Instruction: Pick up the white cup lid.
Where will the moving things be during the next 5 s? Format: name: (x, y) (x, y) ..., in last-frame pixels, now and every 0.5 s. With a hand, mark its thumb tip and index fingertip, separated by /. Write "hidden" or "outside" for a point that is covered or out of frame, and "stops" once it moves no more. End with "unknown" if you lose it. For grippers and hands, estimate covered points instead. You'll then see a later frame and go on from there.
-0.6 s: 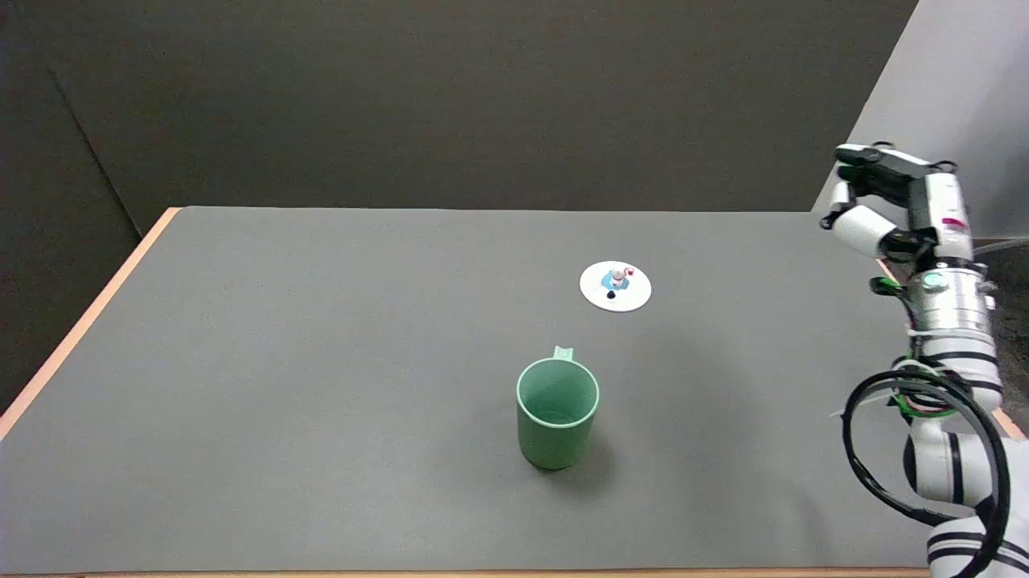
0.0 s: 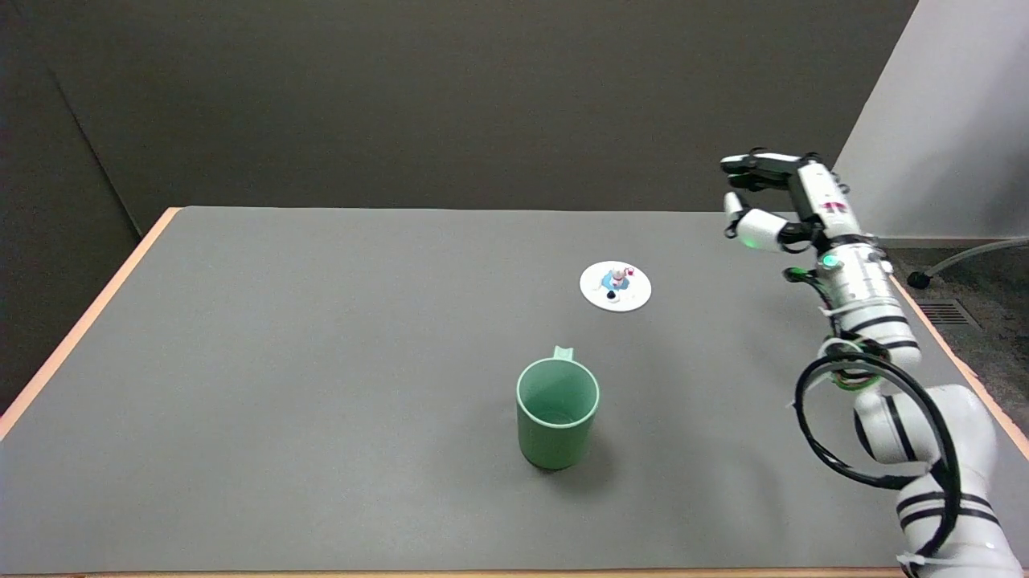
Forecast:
five-fingered robot hand: (730, 196)/(722, 162) (679, 205)/(669, 173) (638, 215)/(626, 185) (634, 228)/(623, 201) (627, 245)/(617, 213) (618, 259)/(608, 231) (615, 271)/(606, 244) (618, 278)/(616, 257) (621, 286)/(625, 271) (617, 286)/(608, 262) (614, 282)/(599, 252)

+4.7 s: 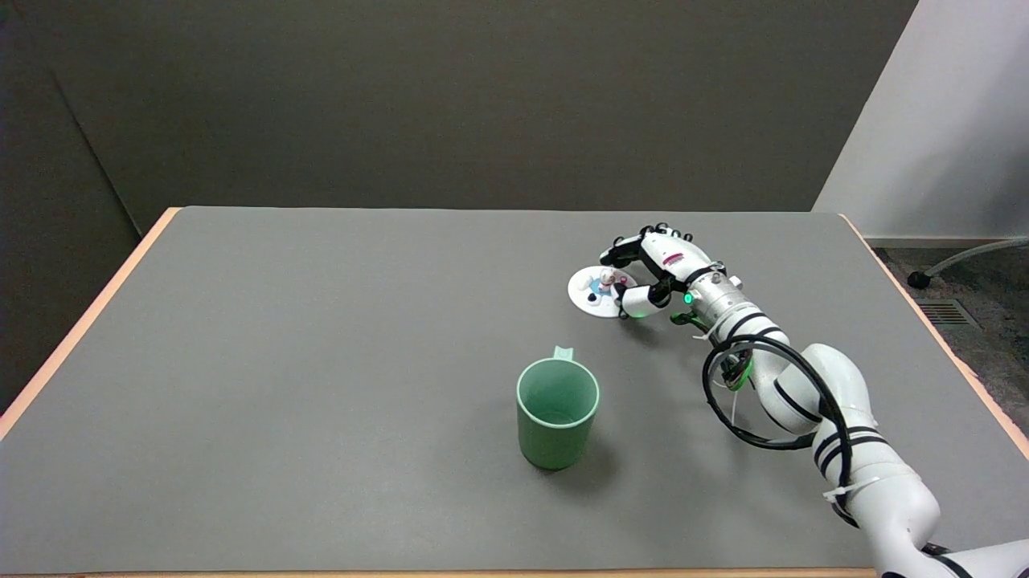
five-fingered robot hand: (616, 286)/(601, 258) (612, 279)/(598, 248) (609, 273)/(594, 238) (607, 270)/(592, 232) (608, 277)/(593, 242) (606, 284)/(591, 251) (603, 291)/(588, 260) (608, 291)/(598, 276) (606, 283)/(606, 270) (603, 275)/(606, 262) (617, 278)/(617, 265)

